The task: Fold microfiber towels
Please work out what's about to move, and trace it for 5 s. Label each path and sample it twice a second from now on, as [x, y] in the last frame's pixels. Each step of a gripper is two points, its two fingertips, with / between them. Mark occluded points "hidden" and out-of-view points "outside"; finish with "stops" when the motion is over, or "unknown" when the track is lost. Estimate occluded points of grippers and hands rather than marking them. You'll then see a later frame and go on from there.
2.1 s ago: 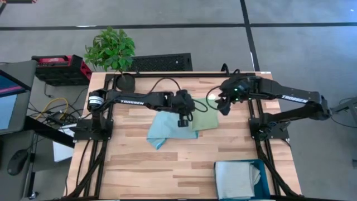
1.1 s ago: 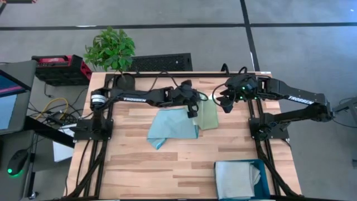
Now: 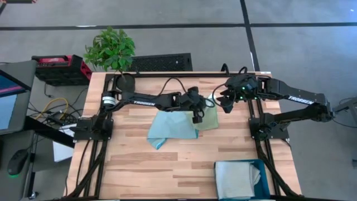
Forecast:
green microfiber towel: [203, 114] [203, 114] [202, 114] [202, 114] [202, 114] [202, 114] [202, 114] [202, 114] [203, 113] [205, 119] [217, 138]
robot's left gripper: [207, 106]/[207, 106] [206, 105]/[207, 106] [206, 105]/[207, 110] [208, 107]/[208, 113] [194, 96]/[195, 103] [189, 95]/[191, 103] [188, 96]/[191, 103] [188, 97]/[190, 104] [188, 101]/[191, 108] [187, 106]/[190, 113] [184, 108]/[187, 115]
robot's right gripper: [217, 99]/[220, 94] [217, 99]/[220, 94] [217, 99]/[220, 94] [217, 100]/[221, 94] [219, 125]/[218, 118] [211, 131]/[209, 124] [211, 130]/[209, 123] [210, 126]/[209, 122] [211, 123]/[210, 122] [214, 121]/[214, 121] [225, 140]/[225, 139]

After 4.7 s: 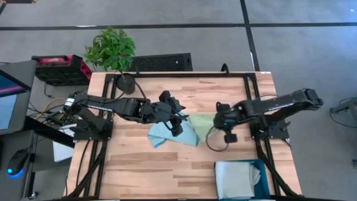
green microfiber towel: [207, 124] [224, 147] [233, 163] [235, 169] [237, 176] stops
robot's left gripper: [186, 108]/[189, 115] [182, 109]/[185, 116] [182, 109]/[185, 116] [183, 116]/[185, 123] [183, 117]/[185, 124] [184, 126]/[184, 134] stops
robot's right gripper: [218, 127]/[218, 127] [231, 150]/[231, 149] [246, 169]/[245, 169] [252, 184]/[252, 183] [248, 194]/[248, 193] [248, 196]/[247, 195] [248, 196]/[247, 194] [242, 194]/[241, 192] [242, 195]/[241, 192] [251, 200]/[248, 194] [230, 176]/[229, 171]

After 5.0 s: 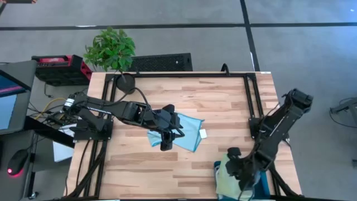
blue microfiber towel: [177, 131] [177, 131] [177, 131] [177, 131] [177, 131] [177, 131] [177, 131] [177, 131] [178, 131] [182, 130] [186, 130]
robot's left gripper: [183, 128]/[183, 136] [182, 129]/[182, 136] [175, 128]/[175, 135] [173, 132]/[174, 139] [173, 135]/[175, 142] [173, 134]/[175, 140] [173, 134]/[176, 140] [173, 134]/[176, 140] [173, 134]/[176, 140] [173, 133]/[176, 140] [170, 119]/[172, 125]
robot's right gripper: [230, 176]/[229, 171] [228, 179]/[226, 174] [228, 172]/[227, 166] [211, 133]/[213, 129] [205, 121]/[207, 119] [201, 122]/[203, 118] [200, 122]/[202, 119] [198, 123]/[200, 120] [199, 124]/[200, 121] [200, 120]/[200, 120] [212, 122]/[212, 122]

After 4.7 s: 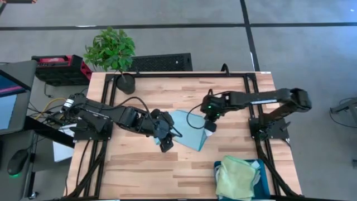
blue microfiber towel: [184, 130] [188, 131] [193, 132] [195, 133] [195, 133] [195, 133] [195, 132] [195, 132] [194, 130] [195, 114] [196, 92]
robot's left gripper: [172, 129]/[175, 135] [174, 113]/[175, 120] [194, 113]/[192, 119] [201, 119]/[198, 124] [204, 121]/[200, 126] [199, 124]/[195, 128] [193, 119]/[190, 124] [193, 118]/[190, 122] [187, 117]/[187, 117] [187, 105]/[187, 105] [180, 79]/[180, 79]
robot's right gripper: [204, 119]/[204, 119] [213, 125]/[213, 125] [213, 130]/[213, 130] [211, 133]/[211, 132] [211, 133]/[211, 133] [211, 133]/[211, 133] [211, 133]/[211, 133] [211, 133]/[211, 133] [212, 131]/[212, 131] [215, 109]/[215, 109] [221, 78]/[221, 78]

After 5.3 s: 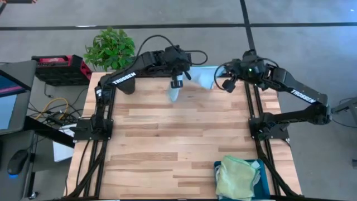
blue microfiber towel: [196, 79] [196, 106] [198, 122] [198, 127] [197, 131] [196, 136] [195, 139] stops
robot's left gripper: [181, 67]/[181, 67] [187, 96]/[187, 96] [187, 122]/[187, 122] [187, 141]/[187, 141] [182, 159]/[182, 159] [179, 162]/[179, 162] [177, 161]/[178, 164] [177, 147]/[177, 152] [176, 132]/[176, 137] [176, 131]/[176, 136] [174, 138]/[174, 142]
robot's right gripper: [225, 67]/[225, 67] [231, 93]/[231, 93] [233, 109]/[233, 109] [230, 127]/[230, 127] [225, 144]/[225, 144] [221, 153]/[221, 153] stops

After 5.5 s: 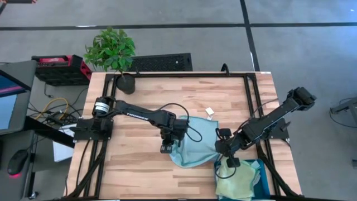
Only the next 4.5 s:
blue microfiber towel: [195, 141] [197, 139] [197, 128] [197, 117] [197, 107] [192, 112] [186, 117] [181, 123] stops
robot's left gripper: [170, 145]/[170, 145] [173, 144]/[173, 144] [170, 112]/[170, 112] [163, 82]/[163, 82] [167, 107]/[167, 107] [166, 136]/[166, 136] [161, 133]/[161, 133] [150, 126]/[150, 126] [148, 123]/[148, 124] [145, 117]/[149, 119]
robot's right gripper: [221, 153]/[221, 152] [226, 145]/[226, 145] [226, 113]/[226, 113] [231, 72]/[231, 72] [233, 103]/[233, 103] [234, 128]/[234, 128] [224, 122]/[224, 121] [212, 106]/[212, 106] [212, 104]/[212, 104] [211, 105]/[213, 100]

